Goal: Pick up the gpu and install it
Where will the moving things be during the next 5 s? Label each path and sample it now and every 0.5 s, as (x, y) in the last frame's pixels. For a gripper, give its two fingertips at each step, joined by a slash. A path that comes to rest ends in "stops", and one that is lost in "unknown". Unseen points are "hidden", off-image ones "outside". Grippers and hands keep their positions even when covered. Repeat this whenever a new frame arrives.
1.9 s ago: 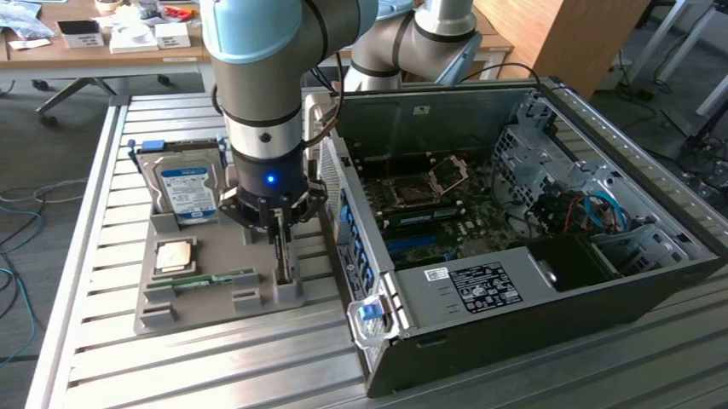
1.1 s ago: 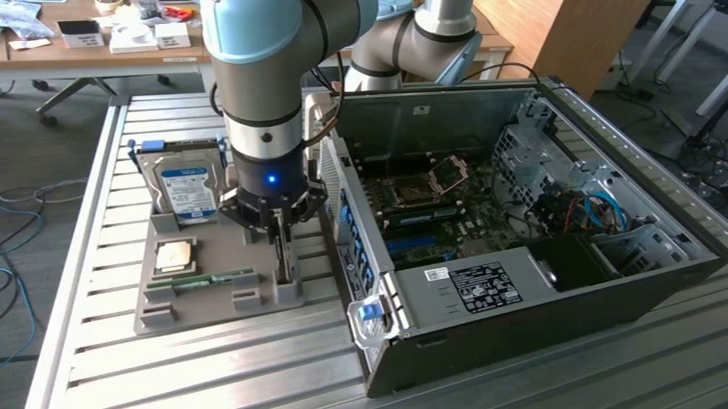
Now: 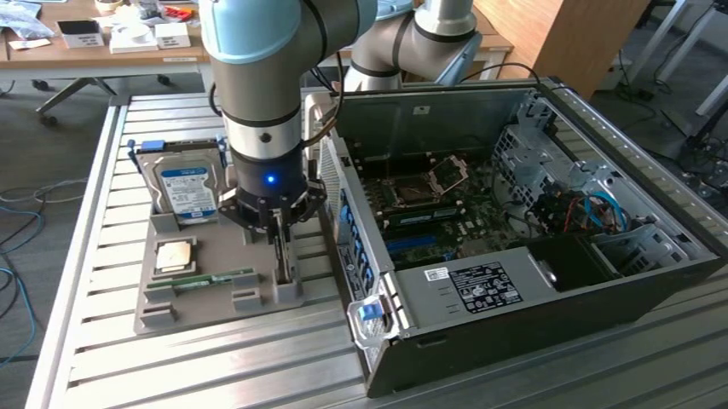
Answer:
graphics card: (281, 241) (280, 240) (280, 239) (280, 238) (279, 234) (278, 228) (277, 221) (276, 213) (274, 206) (274, 195) (273, 183)
gripper: (284, 238)/(272, 240) (284, 237)/(272, 238) (284, 235)/(272, 236) (284, 232)/(271, 234) (284, 228)/(271, 230) (283, 222)/(270, 224) (283, 215)/(269, 216) (282, 207)/(269, 208) (282, 197)/(268, 199) (281, 186)/(266, 188) (280, 174)/(265, 175)

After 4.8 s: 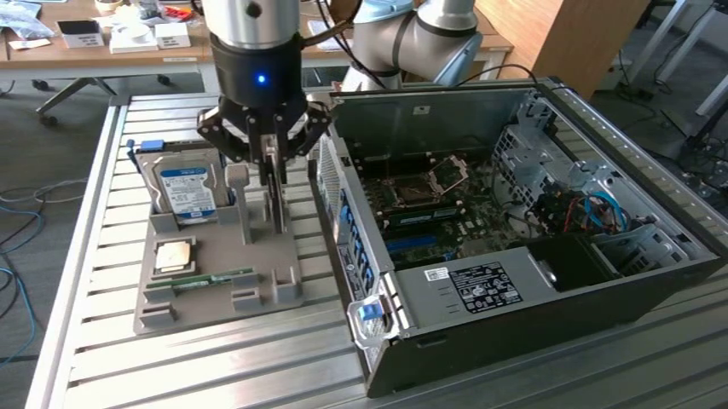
graphics card: (273, 187) (272, 176) (272, 167) (271, 161) (271, 154) (270, 148) (270, 143) (271, 143) (275, 143) (280, 142) (287, 141)
gripper: (280, 179)/(266, 181) (279, 168)/(264, 169) (279, 157)/(263, 159) (278, 148)/(262, 149) (278, 141)/(262, 142) (278, 137)/(261, 138) (277, 134)/(261, 136) (278, 134)/(261, 135) (281, 134)/(265, 135) (286, 134)/(269, 135) (292, 133)/(276, 134)

